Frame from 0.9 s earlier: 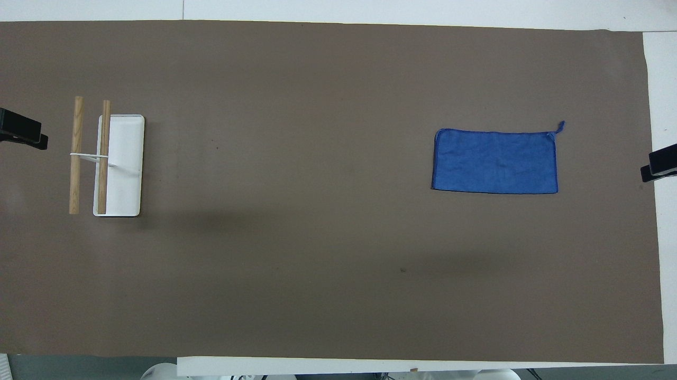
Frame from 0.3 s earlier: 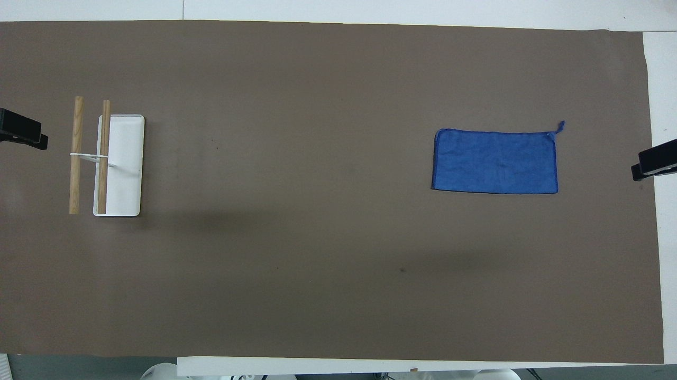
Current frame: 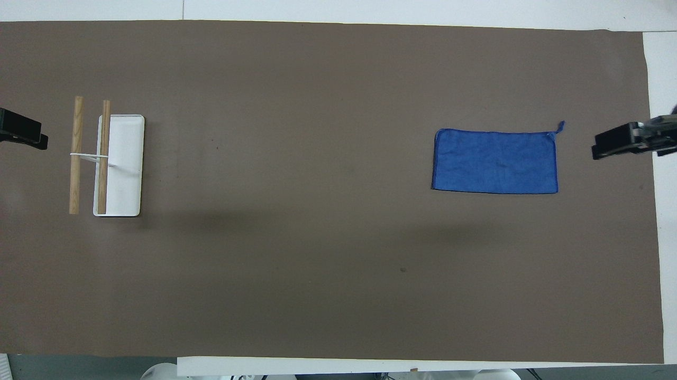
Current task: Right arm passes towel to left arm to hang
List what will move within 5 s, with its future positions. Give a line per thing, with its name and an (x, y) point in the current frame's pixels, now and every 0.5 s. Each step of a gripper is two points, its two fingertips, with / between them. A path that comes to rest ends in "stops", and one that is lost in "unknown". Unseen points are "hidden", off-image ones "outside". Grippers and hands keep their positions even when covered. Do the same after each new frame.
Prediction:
blue towel: (495, 161) (495, 161) (495, 161) (496, 161) (495, 160) (476, 160) (406, 164) (309, 177) (277, 175) stops
robot's left gripper: (39, 140)/outside (39, 140)/outside (39, 140)/outside (40, 140)/outside (40, 140)/outside (40, 140)/outside (42, 135)/outside (174, 114)/(132, 146) (239, 138)/(215, 179) (249, 151)/(232, 180) (250, 167)/(249, 168)
robot's right gripper: (661, 151)/(600, 154) (533, 146)/(492, 149) (515, 163)/(483, 168) (513, 170)/(483, 174) (501, 170)/(491, 171) (489, 162)/(485, 162) (410, 152)/(407, 150) (316, 158)/(313, 154) (294, 162)/(291, 157) stops

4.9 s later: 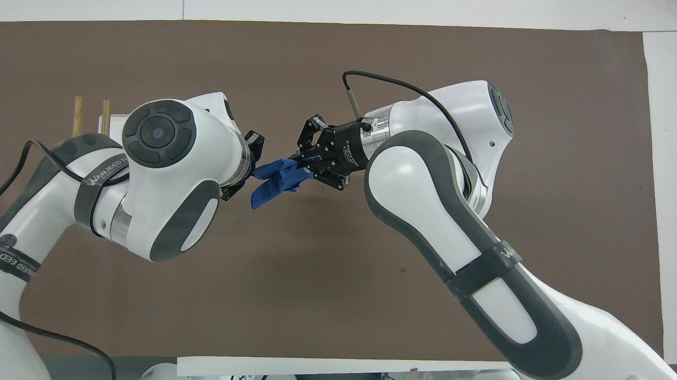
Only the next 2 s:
blue towel: (279, 178) (287, 174) (216, 143) (152, 141) (89, 141)
robot's left gripper: (250, 168)/(249, 169) (249, 159)/(248, 159) (197, 126)/(197, 127) (86, 112)/(85, 112) (15, 116)/(1, 126)
robot's right gripper: (294, 165)/(292, 161) (300, 170)/(292, 155) (431, 144)/(389, 129) (635, 132)/(575, 133) outside/(634, 165)

